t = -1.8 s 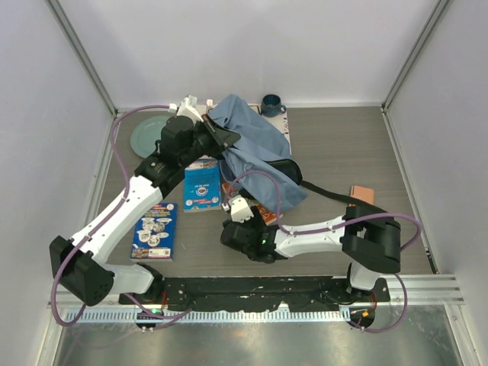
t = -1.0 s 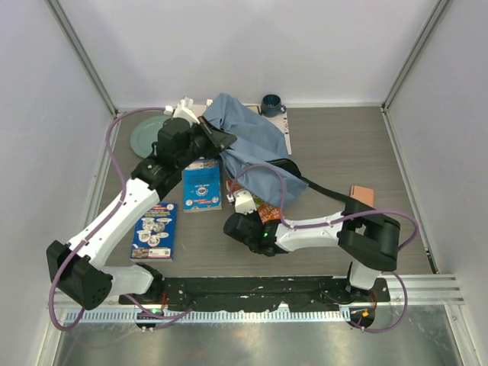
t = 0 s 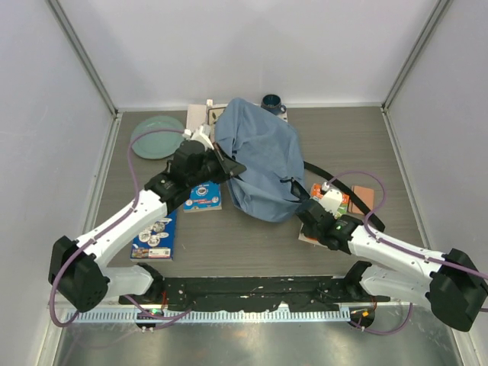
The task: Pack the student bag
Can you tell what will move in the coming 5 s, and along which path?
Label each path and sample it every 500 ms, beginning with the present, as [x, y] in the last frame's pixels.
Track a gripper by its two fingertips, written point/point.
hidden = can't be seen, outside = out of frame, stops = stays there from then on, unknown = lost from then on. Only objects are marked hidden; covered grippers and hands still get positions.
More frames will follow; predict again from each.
blue fabric backpack: [261, 160] [255, 183] [253, 191] [251, 198] stops
robot's left gripper: [244, 168]/[245, 168] [229, 198]/[232, 196] [200, 201]/[220, 194] [262, 182]/[287, 185] [307, 197]/[328, 201] [310, 209]/[329, 212] [306, 210]/[325, 212] [307, 213]/[325, 215] [312, 212]/[319, 212] [318, 208]/[328, 209] [320, 210]/[321, 211]
robot's right gripper: [307, 226]/[308, 227] [309, 226]/[310, 226] [305, 206]/[323, 212] [335, 201]/[352, 217] [341, 213]/[354, 232] [340, 215]/[353, 234] [341, 215]/[354, 232] [337, 218]/[348, 233] [337, 221]/[345, 232] [336, 221]/[344, 231] [334, 216]/[346, 231]

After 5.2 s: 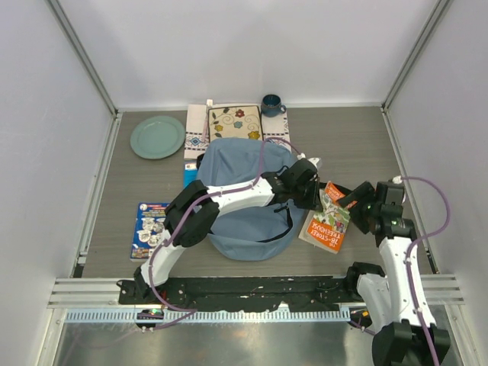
orange Treehouse book: [327, 217] [326, 183] [313, 182] [312, 173] [314, 169] [307, 169] [294, 173] [289, 174] stops
robot's left gripper: [321, 210]/[322, 210] [318, 177]/[318, 178] [303, 178]/[303, 178] [301, 169]/[301, 169] [304, 166]/[305, 166] [289, 166]/[304, 167] [280, 154]/[294, 152] [274, 158]/[284, 156] [282, 160]/[287, 157] stops
robot's right gripper: [338, 202]/[351, 218] [345, 184]/[360, 201] [326, 175]/[337, 186] [319, 175]/[327, 184] [319, 170]/[323, 174] [318, 170]/[319, 172] [301, 175]/[301, 176] [299, 175]/[299, 176] stops

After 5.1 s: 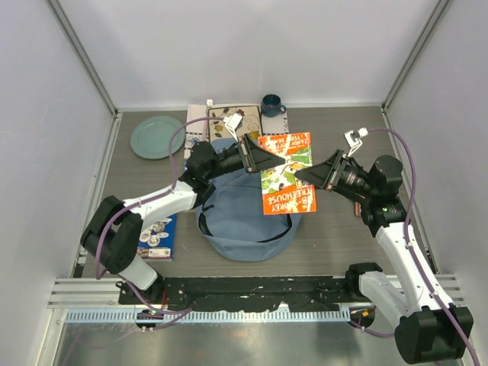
blue fabric backpack: [249, 199] [249, 199] [249, 199] [249, 199] [249, 199] [249, 199] [249, 199] [249, 199] [249, 201] [251, 199] [262, 197]
orange Treehouse book: [287, 173] [256, 164] [254, 164] [253, 163] [251, 163] [259, 167] [291, 174] [323, 191] [323, 198] [330, 200] [356, 198]
robot's left gripper: [284, 161]/[284, 160] [246, 153]/[249, 151] [240, 154]/[242, 151] [243, 155]/[245, 151] [241, 154]/[242, 151] [240, 160]/[242, 157] [236, 177]/[257, 175] [245, 229]/[262, 242] [248, 242]/[265, 258] [264, 245]/[265, 246] [297, 219]/[297, 219]
robot's right gripper: [297, 173]/[298, 174] [300, 180]/[310, 188] [280, 185]/[285, 193] [260, 184]/[265, 193] [261, 177]/[262, 182] [262, 178]/[263, 180] [303, 177]/[306, 181] [324, 201]/[329, 205] [321, 208]/[326, 212] [325, 209]/[330, 213] [354, 207]/[359, 212]

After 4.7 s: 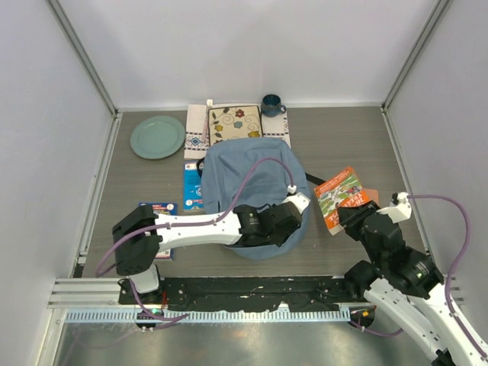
blue fabric backpack: [255, 197] [270, 196] [270, 195] [269, 194] [268, 196] [268, 200] [272, 200] [274, 201] [275, 202] stops
orange Treehouse book: [342, 200] [369, 197] [344, 208] [317, 216] [301, 210] [289, 200] [281, 187] hidden hidden hidden hidden
robot's left gripper: [280, 233]/[280, 233] [299, 200]/[299, 200] [285, 174]/[285, 174] [284, 163]/[284, 163] [284, 170]/[284, 171] [287, 174]/[288, 174] [295, 177]/[295, 177] [294, 179]/[294, 179] [289, 179]/[289, 179] [287, 181]/[288, 182] [222, 174]/[251, 175]
robot's right gripper: [339, 209]/[345, 213] [363, 207]/[368, 212] [346, 218]/[350, 222] [321, 225]/[325, 229] [298, 216]/[301, 221] [288, 204]/[289, 209] [279, 192]/[280, 197] [274, 190]/[276, 196] [277, 195]/[287, 209] [286, 208]/[292, 216] [294, 210]/[302, 219]

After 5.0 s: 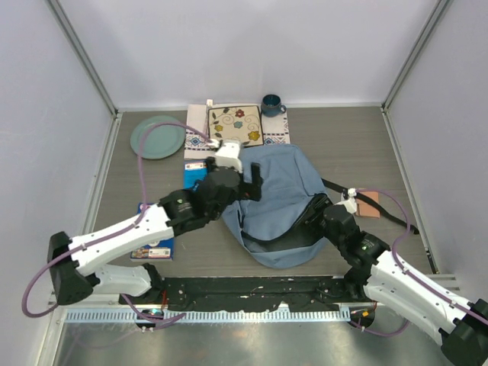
robot's left gripper: [233, 174]/[262, 179] [219, 188]/[244, 186] [235, 168]/[259, 164] [205, 162]/[231, 157] [171, 179]/[194, 168] [171, 186]/[193, 174] [177, 191]/[197, 178] [185, 191]/[202, 178] [186, 189]/[198, 179] [185, 192]/[195, 184] [168, 168]/[187, 154]
robot's right gripper: [293, 210]/[301, 219] [294, 206]/[303, 215] [300, 196]/[313, 204] [330, 185]/[344, 194] [249, 192]/[263, 195] [207, 185]/[221, 188] [210, 192]/[225, 194] [209, 194]/[221, 196] [213, 194]/[219, 196] [213, 194]/[214, 194] [212, 195]/[215, 195]

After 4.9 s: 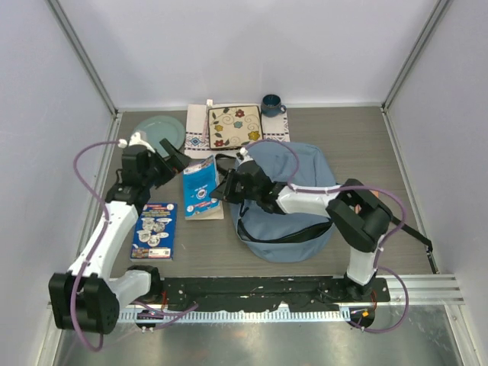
light blue book: [202, 188] [212, 176] [220, 170] [221, 173] [221, 175] [216, 159] [225, 161] [228, 158] [231, 158] [236, 159] [291, 157]
robot's left gripper: [171, 173]/[190, 159] [175, 159]/[191, 148] [195, 148]/[203, 145] [208, 151]/[210, 150] [212, 156]/[212, 156] [201, 145]/[203, 144] [209, 147]/[210, 145] [208, 143]/[209, 141] [216, 146]/[216, 144] [220, 147]/[221, 145] [220, 154]/[231, 147]
robot's right gripper: [211, 195]/[214, 196] [223, 186]/[226, 186] [238, 185]/[239, 185] [237, 191]/[238, 190] [241, 188]/[243, 187] [264, 185]/[274, 189] [244, 187]/[248, 194] [243, 183]/[245, 190] [249, 167]/[249, 172] [250, 166]/[250, 170] [283, 166]/[286, 168]

